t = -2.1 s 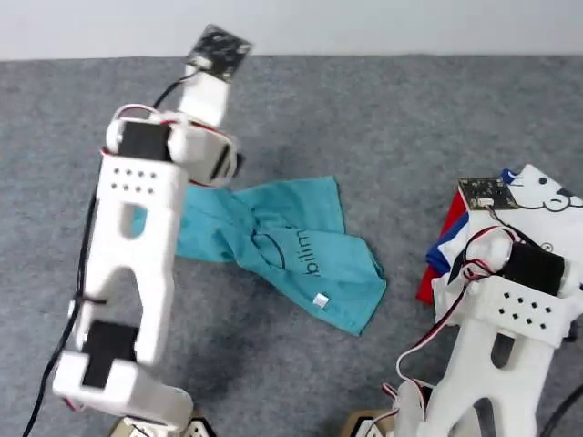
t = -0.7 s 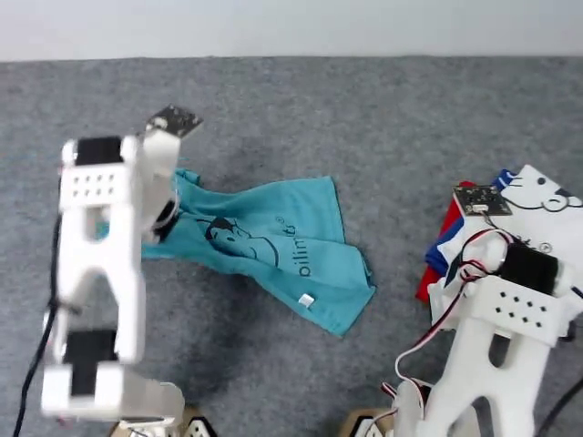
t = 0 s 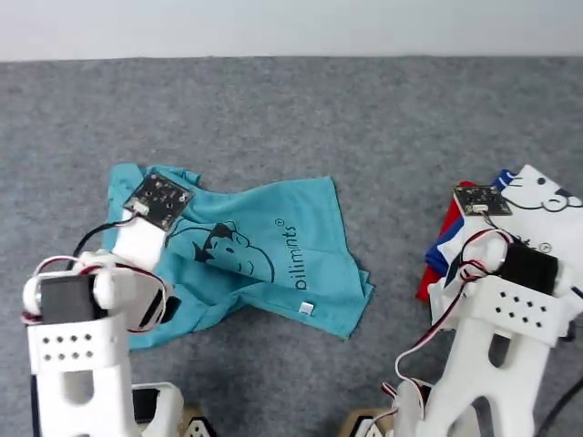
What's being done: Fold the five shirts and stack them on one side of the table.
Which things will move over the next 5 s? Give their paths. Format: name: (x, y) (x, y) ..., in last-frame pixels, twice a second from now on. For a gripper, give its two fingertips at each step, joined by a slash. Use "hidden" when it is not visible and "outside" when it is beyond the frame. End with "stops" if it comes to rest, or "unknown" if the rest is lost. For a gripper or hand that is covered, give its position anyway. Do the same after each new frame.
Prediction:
left gripper: (137, 320)/(169, 322) (97, 304)/(132, 312) (99, 307)/(136, 316) (109, 310)/(138, 318) (104, 302)/(111, 304) (98, 302)/(113, 307) (102, 317)/(130, 326) (92, 317)/(121, 330) (94, 317)/(128, 330) (94, 316)/(126, 328) (97, 317)/(113, 323)
right gripper: (470, 309)/(461, 309) (470, 309)/(461, 309) (460, 307)/(451, 308) (446, 305)/(437, 307) (442, 302)/(433, 304) (430, 296)/(421, 299) (424, 294)/(415, 298) stops

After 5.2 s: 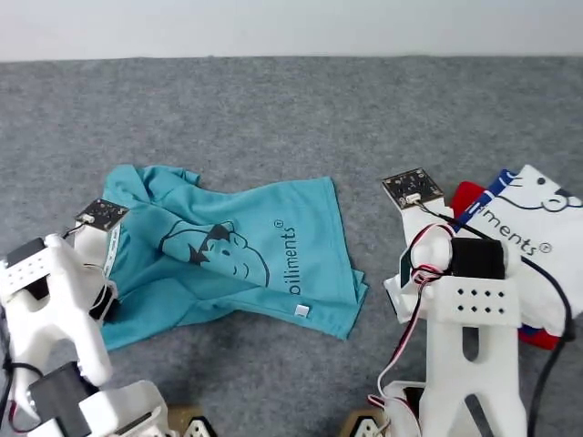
teal printed T-shirt: (225, 252) (225, 252) (217, 251) (211, 250) (210, 249) (208, 246) (207, 241) (196, 230) (191, 186) (208, 186) (219, 217)
left gripper: (98, 318)/(108, 321) (101, 325)/(107, 329) (73, 308)/(79, 311) (62, 288)/(69, 290) (70, 280)/(77, 282) (70, 271)/(77, 274) (71, 261)/(78, 264) (46, 214)/(54, 216) (12, 135)/(17, 139) outside (0, 91)/(7, 96)
right gripper: (424, 294)/(415, 298) (424, 294)/(415, 298) (403, 288)/(392, 294) (348, 290)/(334, 304) (302, 307)/(287, 325) (302, 296)/(291, 309) (306, 277)/(299, 285) (321, 226)/(316, 231) (381, 139)/(374, 145) (473, 95)/(460, 110) (468, 115)/(456, 127)

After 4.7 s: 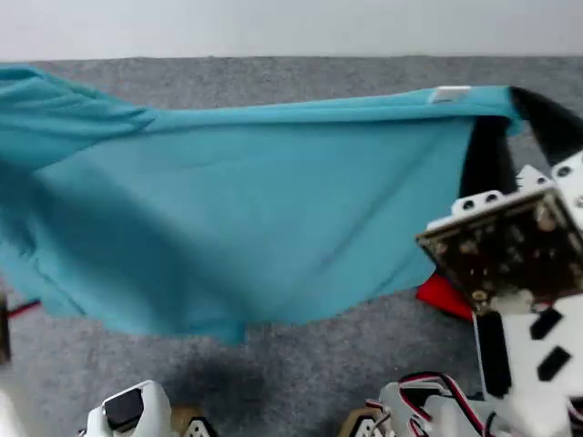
teal printed T-shirt: (219, 202) (219, 228) (253, 229) (252, 215) (252, 244) (253, 263) (256, 269) (259, 274) stops
left gripper: outside (0, 91)/(7, 96) (102, 89)/(109, 92) (111, 80)/(118, 83) (127, 159)/(134, 161) (141, 227)/(149, 229) (152, 277)/(160, 279) (163, 327)/(172, 329) (164, 343)/(168, 359) (147, 316)/(162, 331) (139, 291)/(161, 305)
right gripper: (512, 91)/(496, 111) (438, 130)/(429, 137) (402, 106)/(394, 112) (382, 81)/(374, 86) (395, 138)/(388, 144) (406, 183)/(400, 189) (414, 208)/(408, 215) (421, 234)/(416, 241) (427, 240)/(419, 255) (420, 227)/(406, 243) (390, 206)/(374, 221)

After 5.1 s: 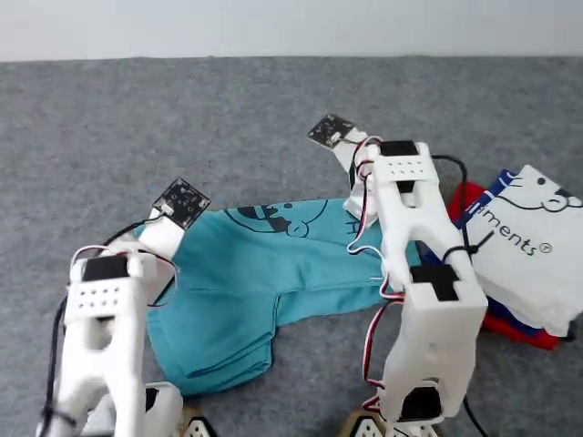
teal printed T-shirt: (260, 276) (258, 270) (256, 260) (242, 268) (239, 274) stops
left gripper: (138, 287)/(161, 300) (150, 287)/(159, 290) (143, 256)/(149, 259) (98, 242)/(106, 245) (92, 255)/(101, 259) (76, 247)/(109, 253) (80, 260)/(115, 269) (81, 261)/(117, 273) (85, 269)/(120, 280) stops
right gripper: (383, 202)/(367, 217) (371, 191)/(364, 196) (368, 173)/(362, 178) (348, 178)/(342, 183) (331, 195)/(324, 201) (344, 208)/(331, 227) (359, 238)/(346, 261) (350, 260)/(339, 284) (373, 265)/(363, 287) (373, 260)/(363, 282) (355, 272)/(344, 293)

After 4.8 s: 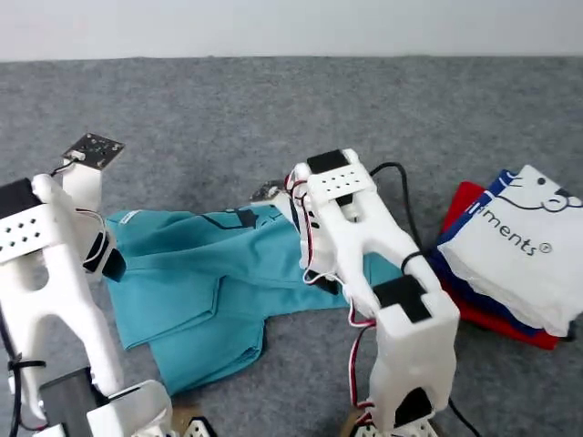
teal printed T-shirt: (239, 275) (244, 276) (251, 276) (254, 277) (254, 277) (255, 278) (254, 281) (254, 285) (253, 289) stops
left gripper: (85, 269)/(120, 280) (85, 269)/(120, 280) (85, 269)/(120, 280) (61, 291)/(93, 300) (30, 320)/(58, 324) (0, 349)/(24, 349) stops
right gripper: (347, 271)/(336, 294) (366, 272)/(356, 292) (389, 274)/(380, 293) (347, 284)/(337, 305) (287, 296)/(278, 318) (227, 308)/(218, 331) (213, 322)/(206, 342) (210, 334)/(205, 352) (208, 345)/(204, 359) (207, 358)/(203, 371) (207, 369)/(203, 382)

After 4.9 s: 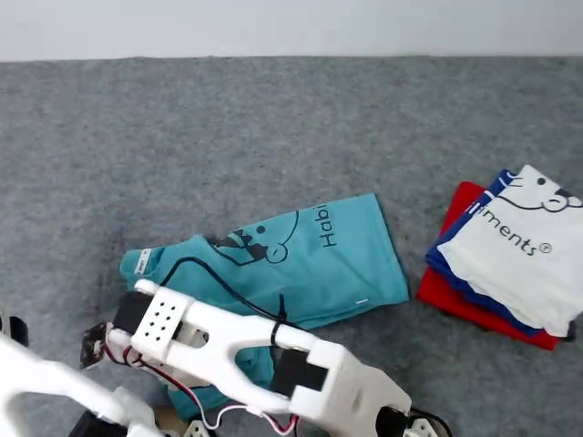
left gripper: (0, 349)/(24, 349) (3, 351)/(32, 351) (7, 349)/(39, 349) (9, 346)/(43, 345) stops
right gripper: (206, 371)/(202, 384) (211, 360)/(207, 371) (213, 354)/(209, 364) (213, 358)/(210, 367) (215, 349)/(212, 357) (220, 309)/(215, 317) (219, 284)/(211, 295) (213, 314)/(204, 330) (186, 274)/(176, 288) (183, 266)/(176, 275) (187, 260)/(182, 267)

